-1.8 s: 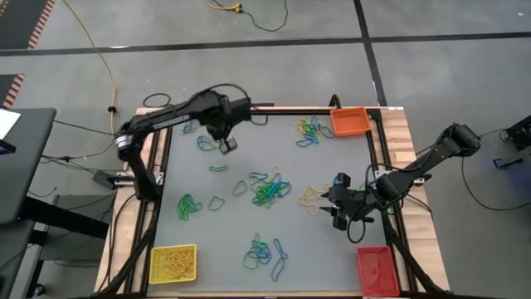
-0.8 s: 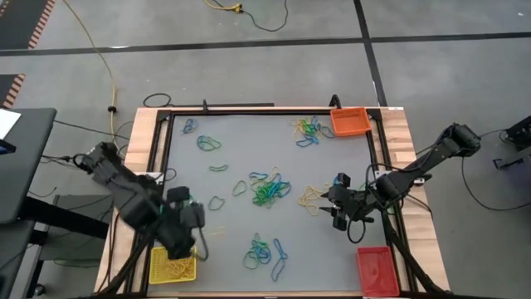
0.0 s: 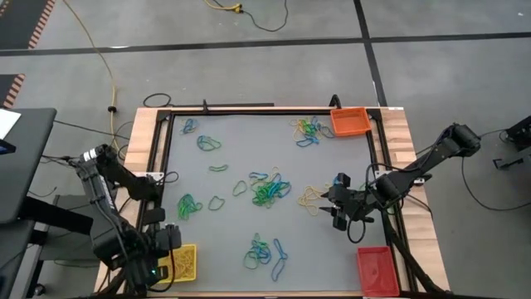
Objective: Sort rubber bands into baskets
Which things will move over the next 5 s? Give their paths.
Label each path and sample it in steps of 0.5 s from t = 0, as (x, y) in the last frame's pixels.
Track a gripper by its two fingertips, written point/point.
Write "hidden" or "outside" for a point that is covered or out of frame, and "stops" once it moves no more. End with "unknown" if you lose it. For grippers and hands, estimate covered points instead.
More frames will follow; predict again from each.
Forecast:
yellow rubber band: (182, 248) (194, 246) (187, 256) (183, 262) stops
robot's left gripper: (172, 244)/(172, 244) (174, 245)/(174, 245) (176, 251)/(176, 251) (173, 262)/(173, 262) (170, 265)/(170, 265) (171, 260)/(172, 264) (180, 255)/(181, 267) (208, 228)/(209, 241) (237, 178)/(241, 189) (241, 146)/(246, 156) (236, 125)/(242, 134)

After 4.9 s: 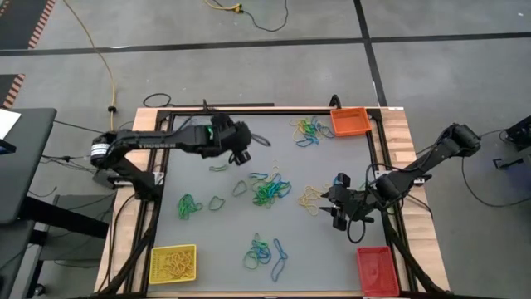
robot's left gripper: (238, 128)/(244, 138) (223, 110)/(230, 118) (201, 108)/(209, 113) (190, 121)/(198, 125) (191, 132)/(197, 135) (194, 132)/(199, 134) (188, 133)/(194, 135) (190, 137)/(195, 139) (192, 126)/(198, 128) (189, 134)/(193, 136) (188, 135)/(191, 136)

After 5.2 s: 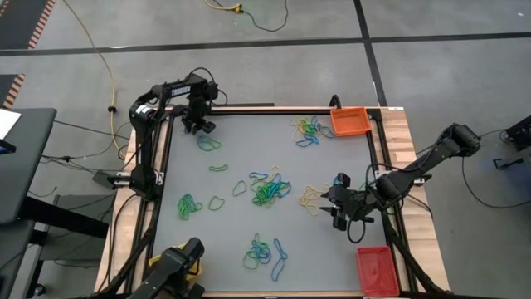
blue rubber band: hidden hidden (189, 126) (190, 127) (191, 129) (196, 128) (201, 127) (205, 125) (208, 125) hidden (208, 125)
blue rubber band: (190, 129) (190, 129) (190, 129) (190, 130) (190, 131) (195, 132) (202, 133) (208, 134) (212, 135) hidden (212, 135)
robot's left gripper: (190, 133)/(193, 135) (189, 132)/(195, 135) (191, 131)/(197, 134) (194, 134)/(197, 136) (192, 135)/(192, 135) (197, 129)/(197, 129) (200, 115)/(200, 115) (206, 117)/(206, 117) (219, 131)/(219, 131) (230, 180)/(230, 180) (213, 229)/(213, 229)

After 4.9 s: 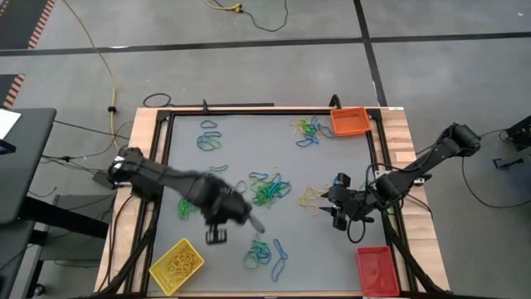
robot's left gripper: (219, 219)/(219, 219) (186, 259)/(186, 259) (172, 275)/(172, 275) (168, 263)/(168, 266) (189, 273)/(190, 284) (194, 270)/(196, 280) (183, 273)/(184, 280) (174, 282)/(174, 285) (168, 289)/(168, 296) (172, 292)/outside (202, 274)/(200, 287)

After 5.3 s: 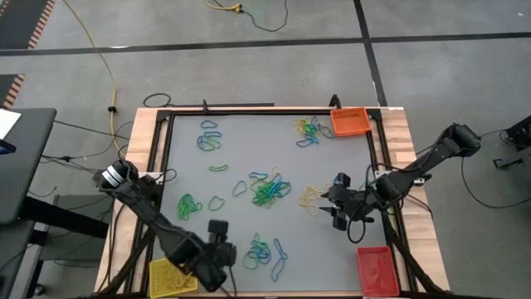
robot's left gripper: (229, 246)/(228, 257) (257, 210)/(257, 221) (283, 185)/(283, 196) (288, 177)/(287, 188) (287, 168)/(287, 179) (273, 151)/(273, 161) (255, 147)/(256, 156) (251, 167)/(250, 177) (246, 163)/(247, 173) stops
robot's right gripper: (320, 208)/(321, 197) (318, 209)/(319, 198) (303, 199)/(305, 188) (301, 189)/(305, 179) (305, 188)/(308, 178) (304, 183)/(308, 172) (298, 183)/(300, 172) (284, 192)/(285, 182) (288, 187)/(289, 178) (286, 185)/(287, 182) (287, 182)/(287, 180)

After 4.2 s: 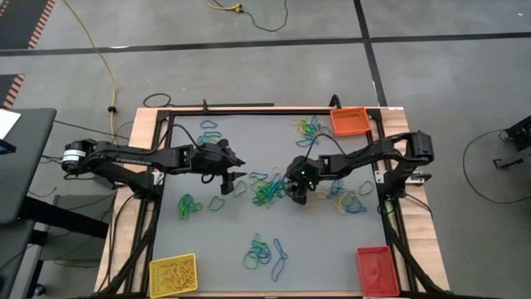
robot's right gripper: (287, 190)/(289, 182) (287, 183)/(287, 183) (287, 184)/(288, 180) (286, 186)/(288, 183) (286, 183)/(287, 182) (290, 189)/(292, 182) (290, 188)/(293, 181) (280, 195)/(281, 187) (275, 201)/(276, 194) (276, 198)/(277, 191) (278, 196)/(279, 189)

